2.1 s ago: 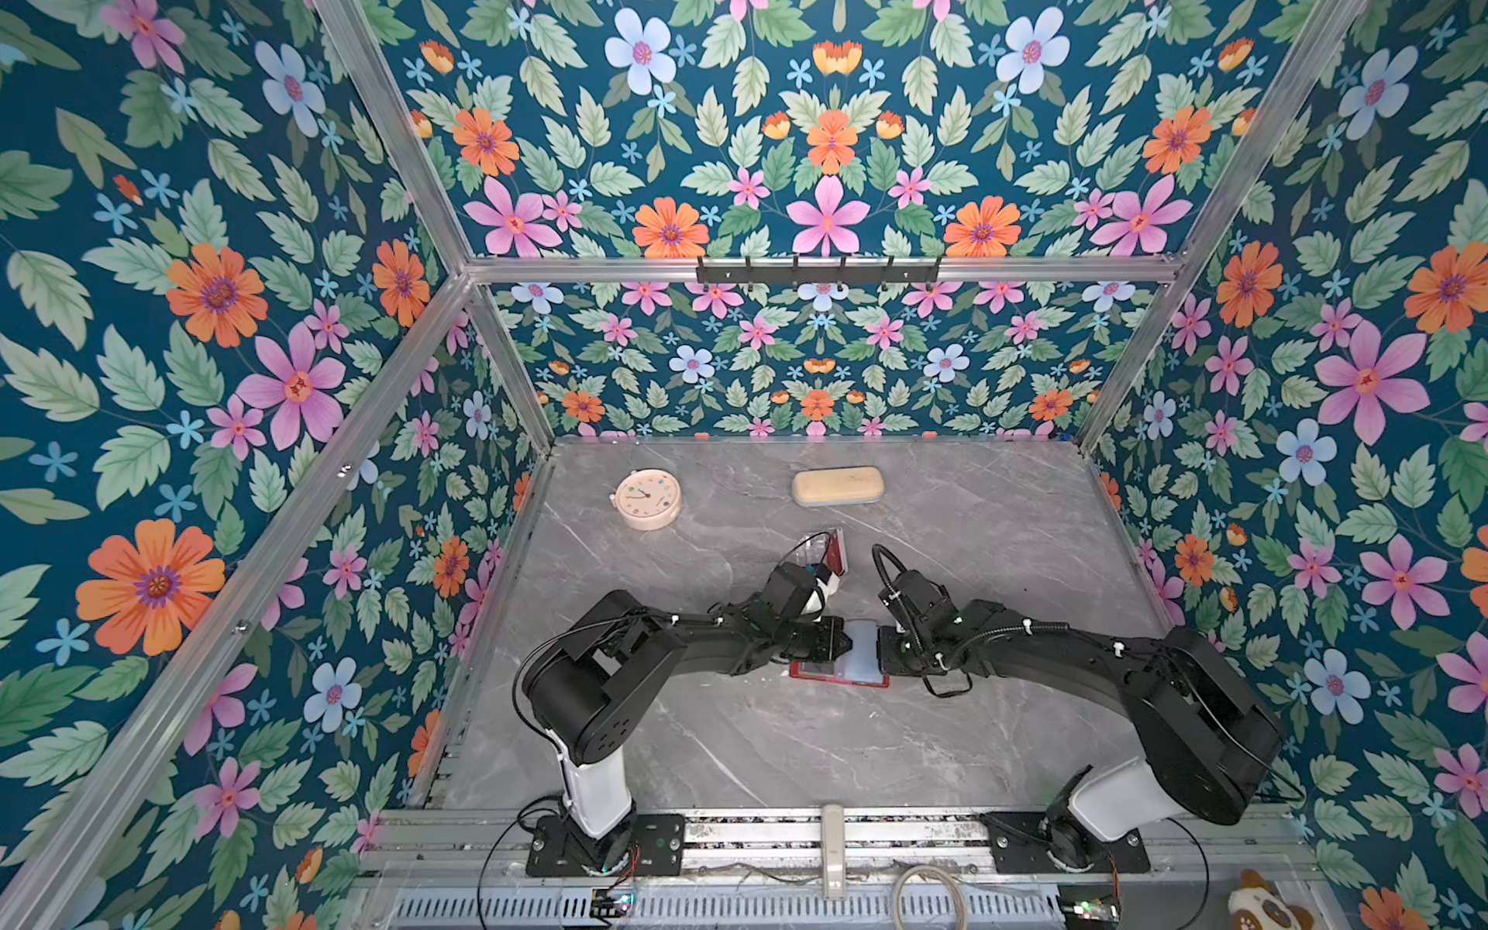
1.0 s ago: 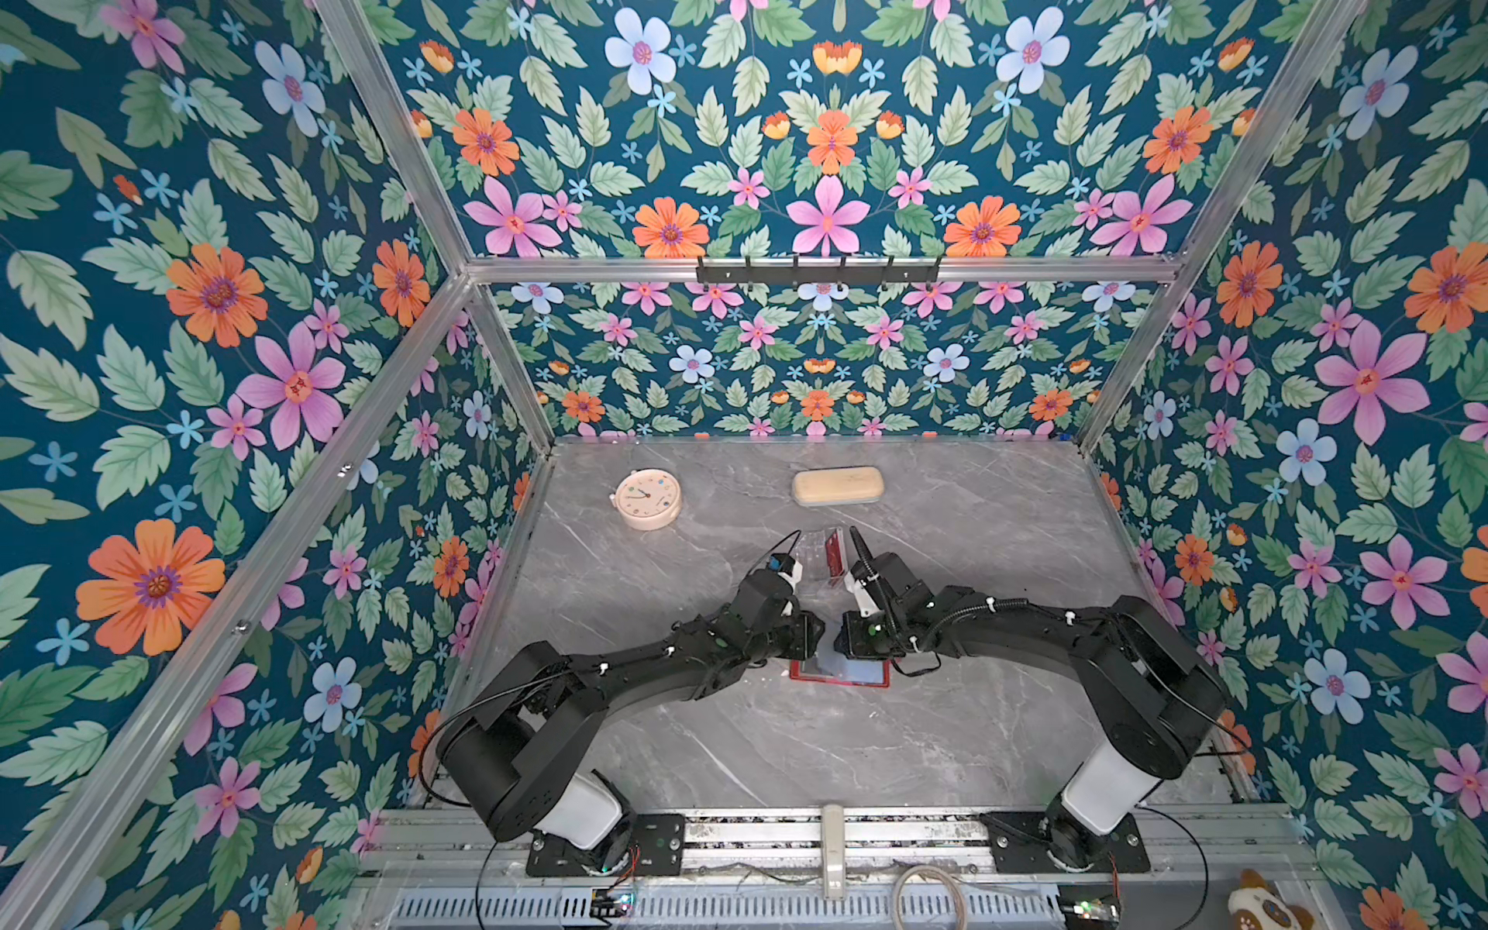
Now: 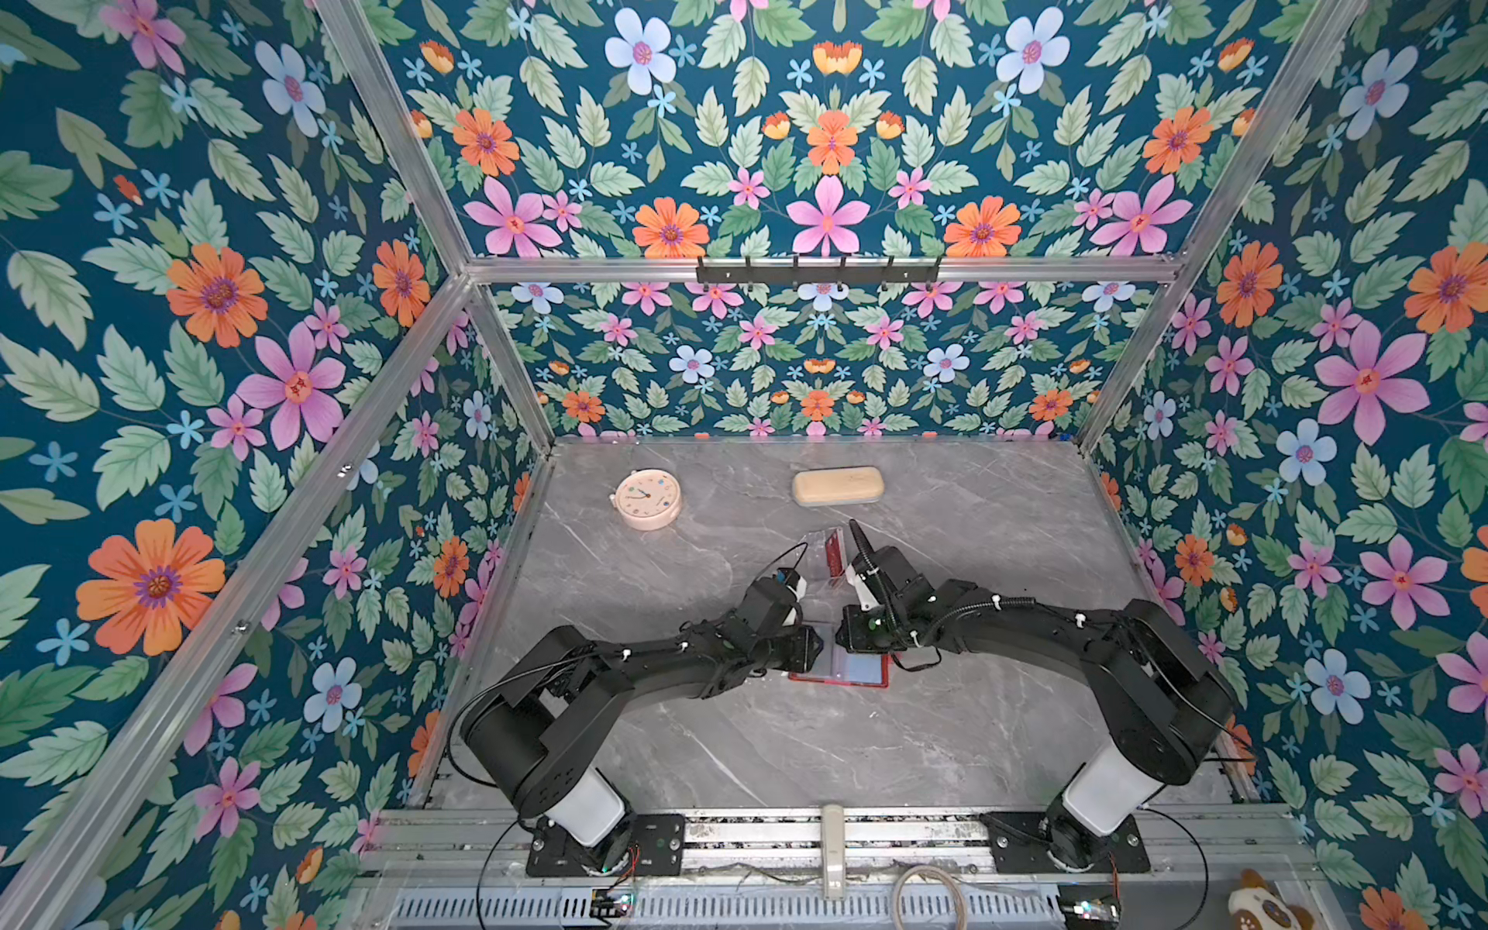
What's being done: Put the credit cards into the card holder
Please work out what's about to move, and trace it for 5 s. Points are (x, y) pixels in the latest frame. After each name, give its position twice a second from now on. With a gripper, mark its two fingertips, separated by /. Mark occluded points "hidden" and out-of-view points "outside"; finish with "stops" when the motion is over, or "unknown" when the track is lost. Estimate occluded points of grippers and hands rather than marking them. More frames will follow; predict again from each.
robot's left gripper: (804, 643)/(821, 645) (780, 589)/(800, 589) (785, 564)/(804, 563) (795, 555)/(812, 553) stops
robot's right gripper: (837, 638)/(844, 639) (850, 583)/(865, 583) (844, 561)/(862, 560) (838, 549)/(855, 548) (833, 552)/(849, 551) (832, 556)/(848, 555) (836, 552)/(851, 551) (838, 549)/(851, 547) stops

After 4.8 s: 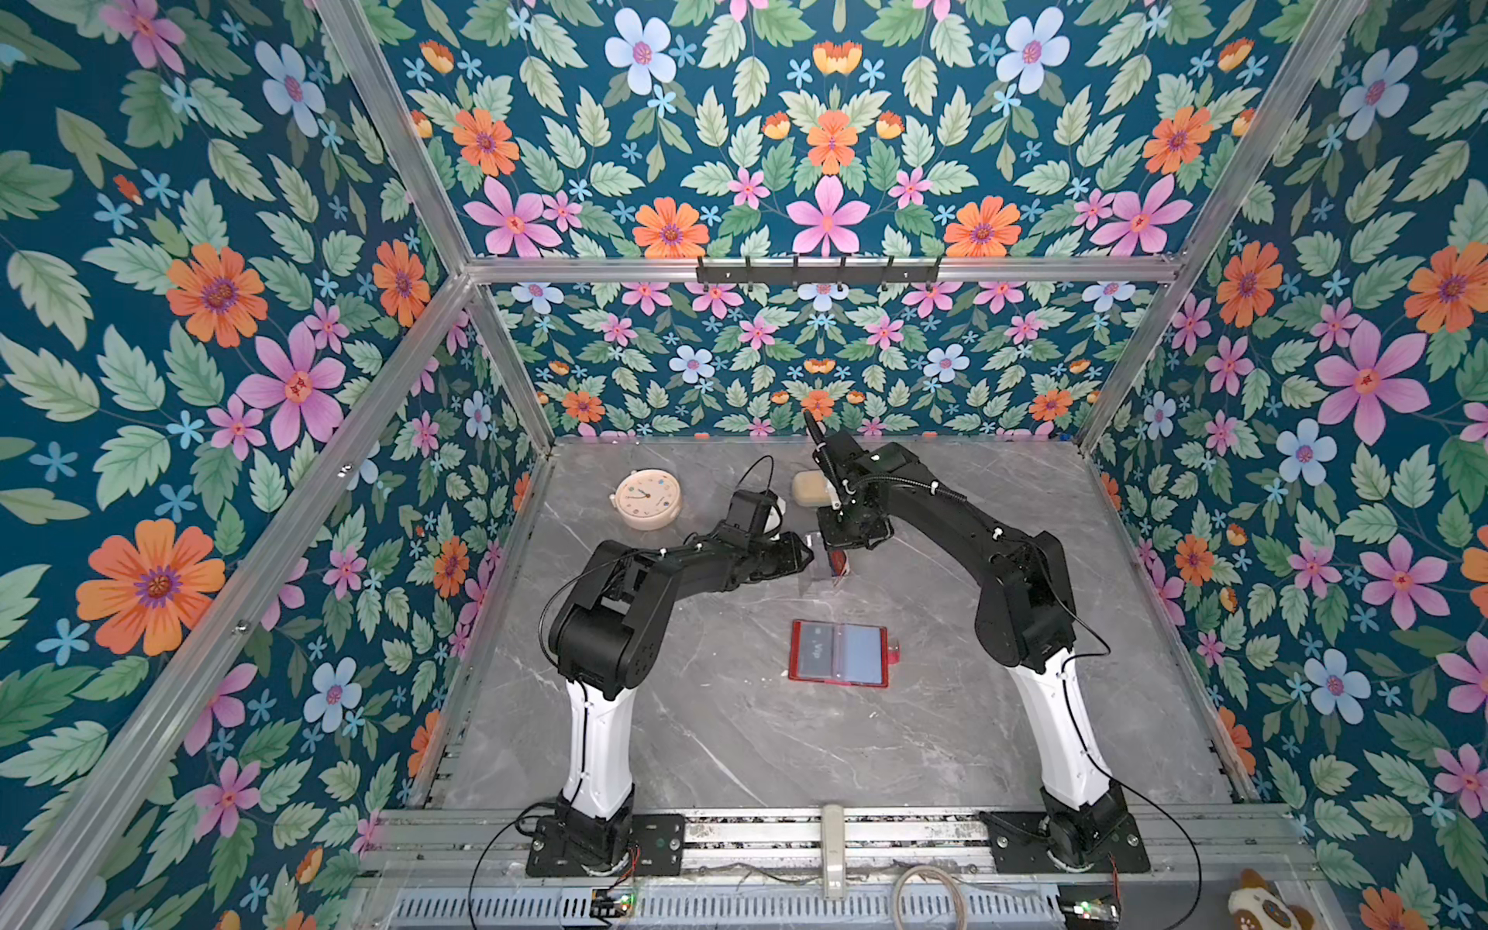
red credit card: (837, 551) (852, 549) (870, 585) (874, 634) (861, 652) (852, 652) stops
robot's left gripper: (798, 560)/(812, 557) (792, 558)/(815, 552) (779, 578)/(803, 574) (778, 632)/(803, 631) (786, 649)/(803, 647) (789, 653)/(801, 651) stops
robot's right gripper: (841, 544)/(842, 544) (858, 540)/(858, 540) (877, 576)/(877, 576) (881, 634)/(882, 634) (866, 649)/(866, 649) (859, 646)/(859, 647) (856, 646)/(856, 646) (853, 645)/(853, 645) (851, 644)/(852, 644) (847, 648)/(856, 651) (850, 642)/(869, 645)

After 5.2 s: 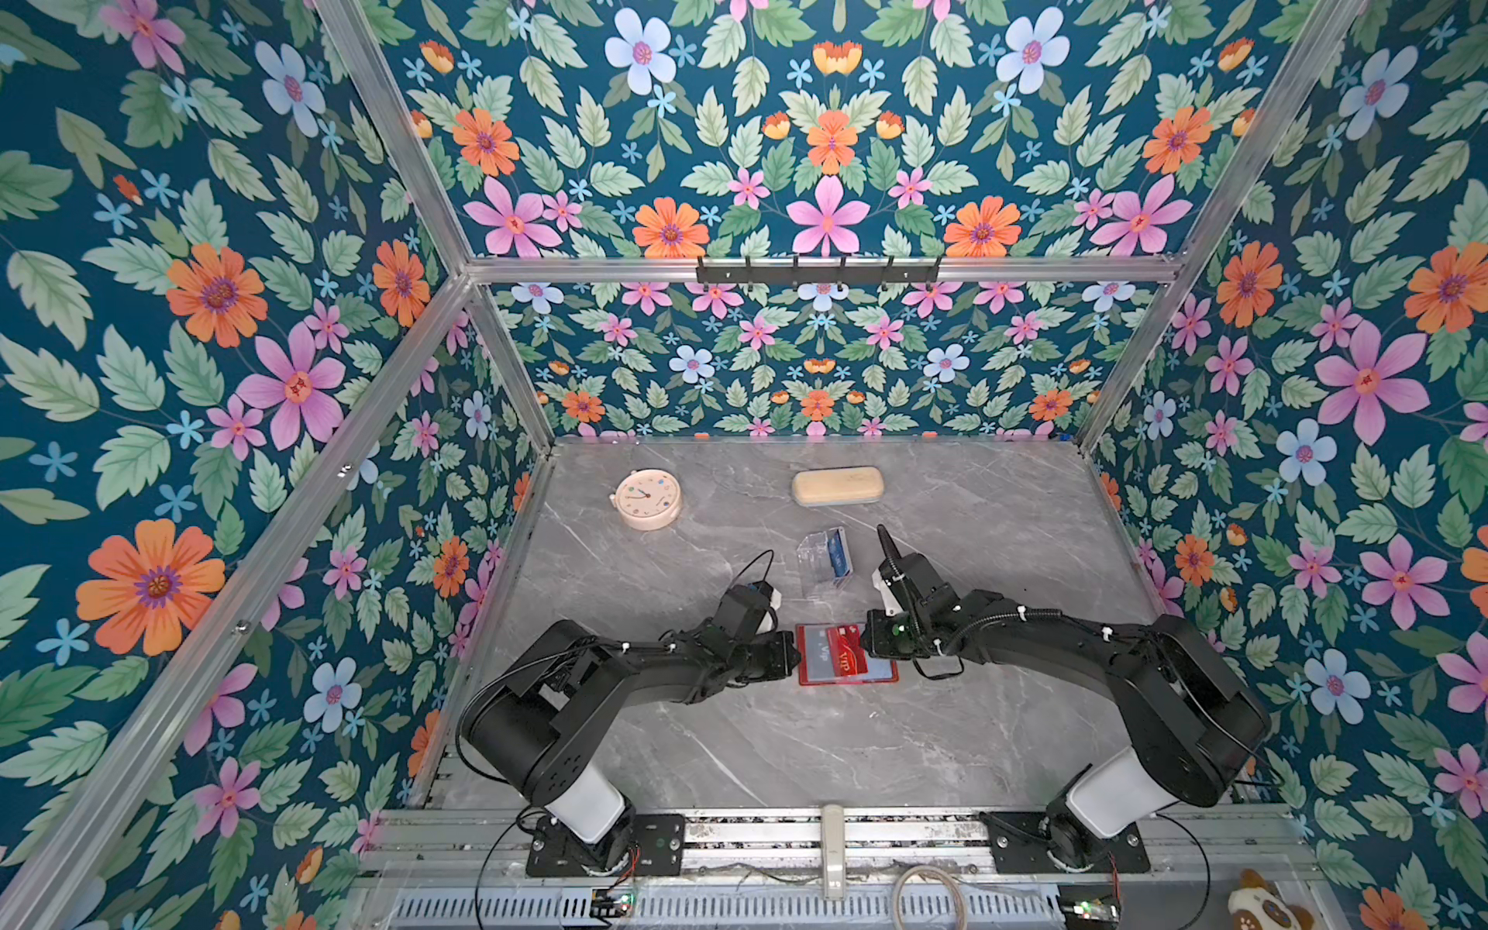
robot's left gripper: (798, 659)/(798, 659) (798, 659)/(798, 659) (799, 659)/(799, 659) (799, 658)/(799, 658) (799, 658)/(799, 658) (799, 658)/(799, 658) (799, 658)/(799, 658) (791, 653)/(802, 652) (803, 632)/(819, 632) (837, 640)/(852, 641) (848, 646)/(863, 647)

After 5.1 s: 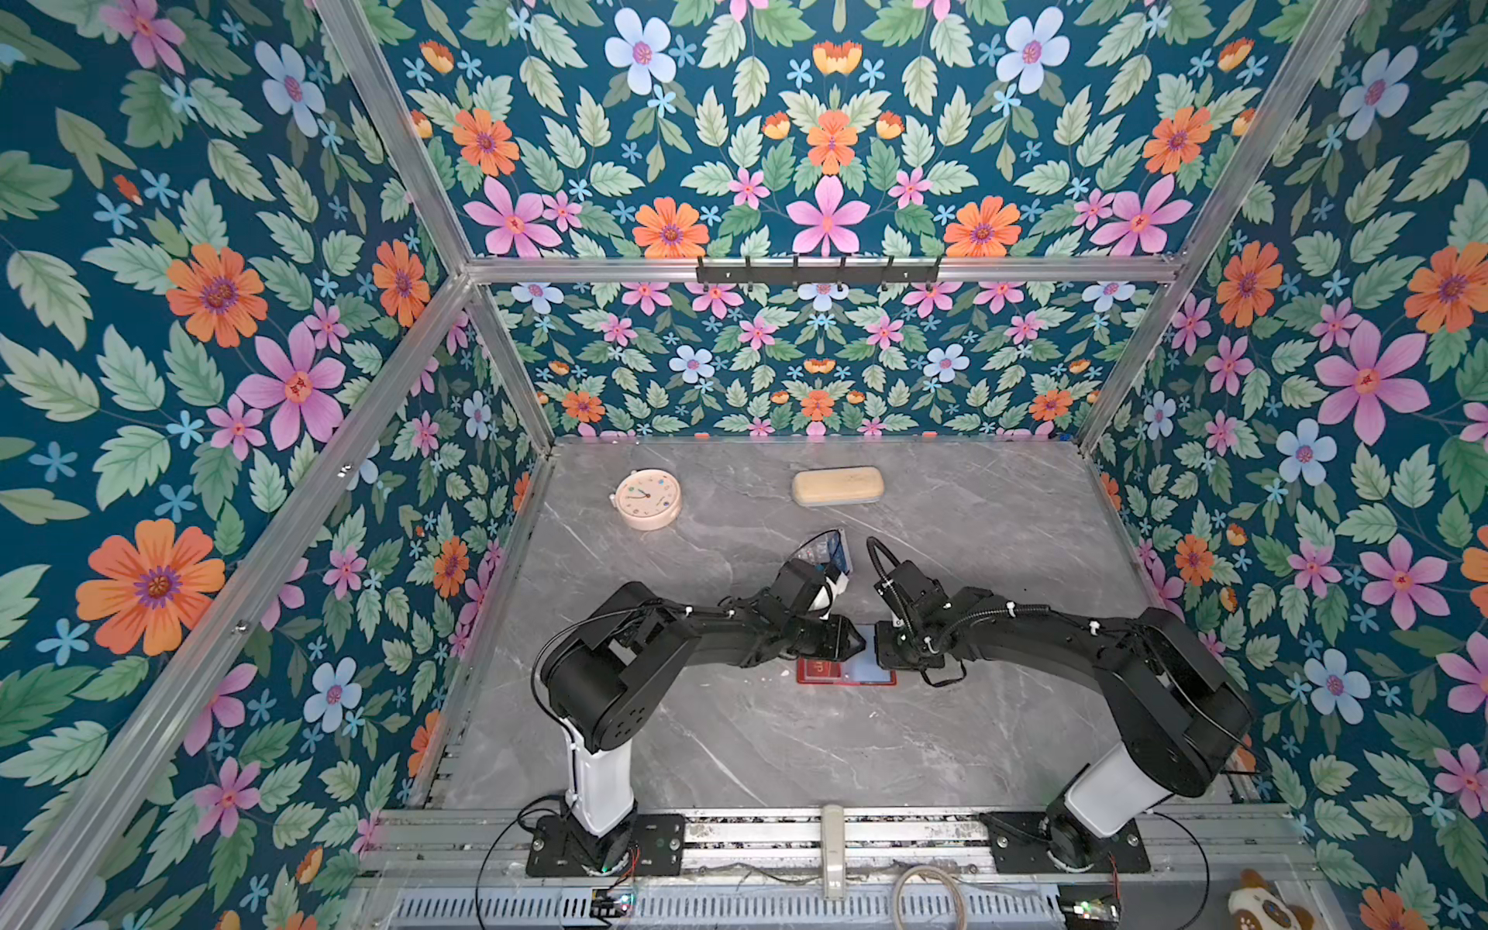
robot's left gripper: (850, 646)/(864, 647) (857, 651)/(857, 651) (855, 649)/(855, 649) (846, 647)/(856, 648) (817, 627)/(831, 628) (815, 638)/(825, 640) (814, 647)/(825, 648) (811, 608)/(825, 609) (795, 578)/(813, 577) (795, 561)/(814, 559) (798, 565)/(816, 562)
robot's right gripper: (880, 659)/(890, 659) (881, 658)/(891, 659) (888, 656)/(896, 657) (870, 651)/(882, 652) (843, 647)/(850, 648) (831, 653)/(833, 653) (835, 647)/(840, 647) (860, 603)/(871, 604) (850, 569)/(867, 569) (843, 548)/(860, 548) (836, 548)/(852, 547)

